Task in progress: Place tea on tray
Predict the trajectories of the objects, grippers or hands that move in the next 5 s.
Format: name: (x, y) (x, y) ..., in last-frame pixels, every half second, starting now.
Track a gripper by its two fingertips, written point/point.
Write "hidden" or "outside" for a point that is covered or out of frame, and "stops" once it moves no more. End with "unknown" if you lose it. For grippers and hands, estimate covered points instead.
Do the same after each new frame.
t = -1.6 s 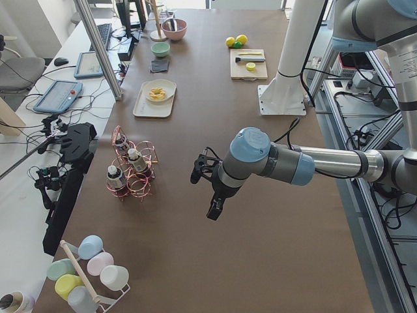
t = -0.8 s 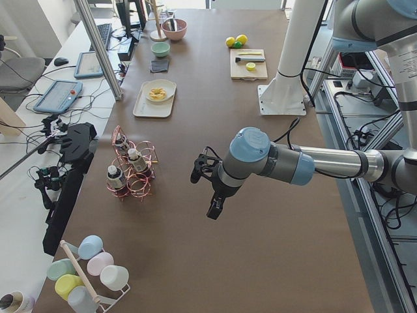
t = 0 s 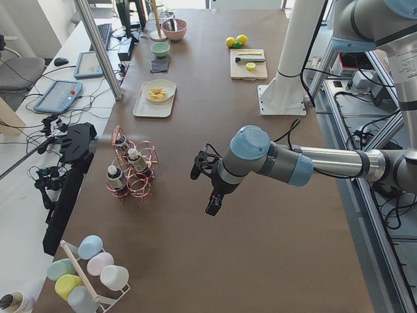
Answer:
tea bottle with white cap: (139, 164) (139, 164) (139, 164) (139, 164) (139, 164) (139, 164) (139, 164) (139, 164) (139, 164) (136, 156) (139, 141)
robot's left gripper: (208, 211)/(215, 189) (207, 207)/(213, 185) (193, 188)/(198, 167) (160, 171)/(167, 154) (133, 155)/(142, 140) (124, 155)/(133, 142) (124, 156)/(132, 144) (127, 158)/(133, 147) (128, 156)/(131, 150) (124, 148)/(127, 143) (122, 130)/(125, 124)

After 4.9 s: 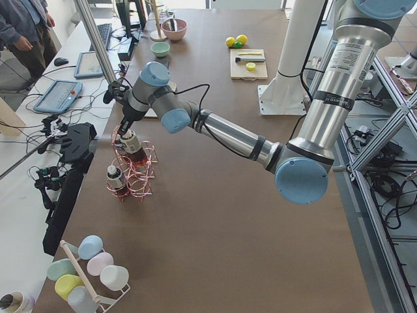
tea bottle with white cap: (133, 147) (155, 125) (177, 102) (196, 85) (207, 83) (213, 87) stops
robot's left gripper: (120, 136)/(124, 130) (138, 105)/(141, 100) (170, 79)/(171, 74) (190, 72)/(191, 68) (203, 72)/(204, 68) (208, 75)/(208, 72) (208, 78)/(208, 74) (208, 78)/(209, 70) (206, 76)/(208, 64) (199, 86)/(203, 74) (190, 95)/(195, 83)
robot's right gripper: (213, 2)/outside (212, 2)/outside (211, 3)/outside (211, 4)/outside (211, 4)/outside (211, 4)/outside (211, 4)/outside (204, 3)/outside (197, 14)/(196, 10) (201, 42)/(203, 38) (215, 64)/(216, 59)

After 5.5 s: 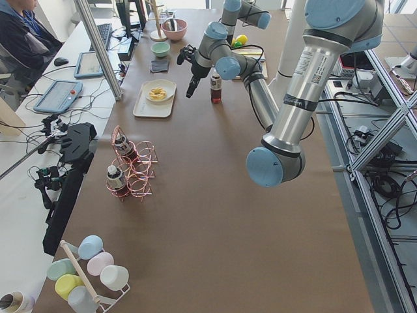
tea bottle with white cap: (216, 87) (216, 87) (215, 88) hidden hidden (155, 91) (154, 93) stops
robot's left gripper: (188, 98)/(194, 86) (189, 99)/(195, 87) (189, 100)/(195, 88) (191, 109)/(196, 97) (185, 130)/(191, 115) (173, 163)/(181, 145) (172, 177)/(180, 157) (175, 179)/(182, 158) (175, 179)/(182, 158) (176, 180)/(182, 158) (182, 179)/(187, 157)
robot's right gripper: (218, 71)/(219, 65) (217, 74)/(218, 69) (215, 76)/(215, 71) (206, 73)/(207, 70) (182, 71)/(183, 67) (158, 76)/(159, 72) (147, 79)/(148, 75) (147, 83)/(149, 80) (147, 85)/(150, 78) (148, 78)/(151, 70) (159, 59)/(160, 51)

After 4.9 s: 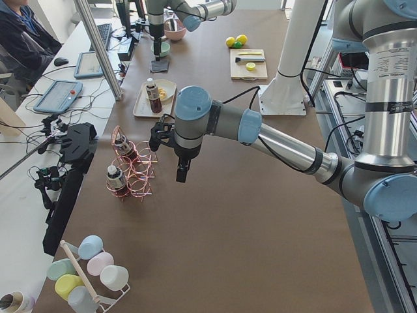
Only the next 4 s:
robot's left gripper: (181, 179)/(187, 157) (182, 185)/(188, 163) (183, 190)/(188, 168) (183, 191)/(188, 168) (185, 194)/(190, 172) (189, 209)/(194, 186) (191, 225)/(196, 202) (195, 229)/(199, 205) (195, 230)/(199, 206)
robot's right gripper: (156, 64)/(158, 56) (163, 46)/(163, 40) (173, 25)/(170, 19) (191, 15)/(188, 9) (198, 7)/(195, 2) (199, 1)/outside stops

